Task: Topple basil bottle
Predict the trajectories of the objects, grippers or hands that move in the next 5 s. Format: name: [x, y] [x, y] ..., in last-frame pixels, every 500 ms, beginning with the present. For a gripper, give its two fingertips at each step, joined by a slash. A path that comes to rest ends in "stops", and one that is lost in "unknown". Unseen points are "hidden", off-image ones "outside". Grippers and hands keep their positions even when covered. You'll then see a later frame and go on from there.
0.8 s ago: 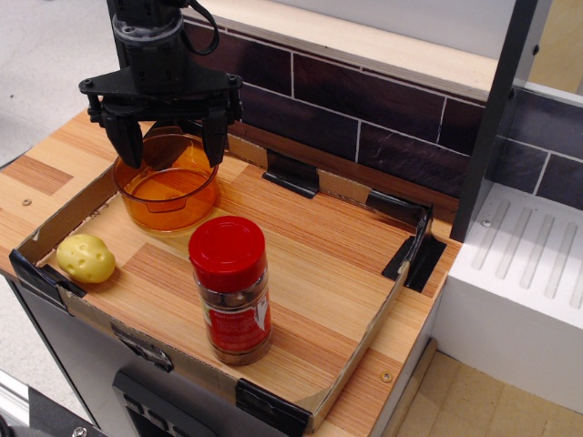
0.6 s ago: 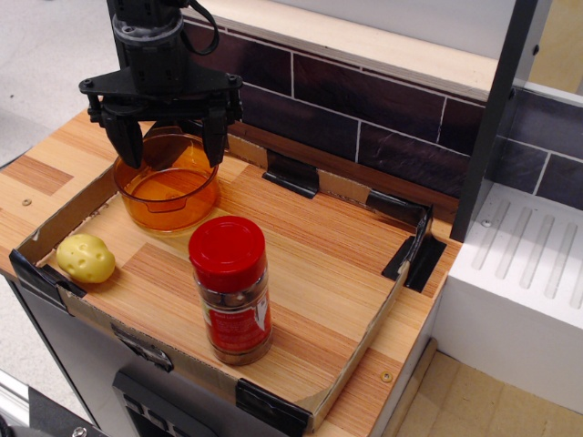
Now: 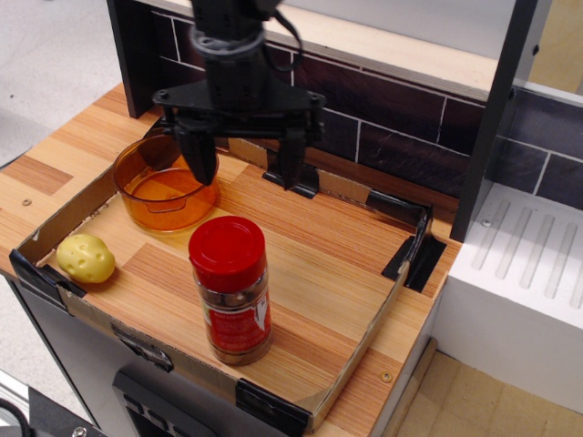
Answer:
red-capped basil bottle: [233, 290] [233, 290] [233, 290] [233, 291] [228, 295] [224, 299] [242, 277] [263, 253] [263, 266] [271, 273] [281, 271]
black robot gripper: [207, 185]/[289, 188] [219, 195]/[304, 212] [201, 211]/[286, 233] [185, 229]/[271, 255] [177, 248]/[263, 274] [172, 264]/[256, 288] [198, 232]/[281, 250] [230, 195]/[311, 213] [243, 208]/[314, 229] [251, 222]/[320, 238] [256, 226]/[327, 237]

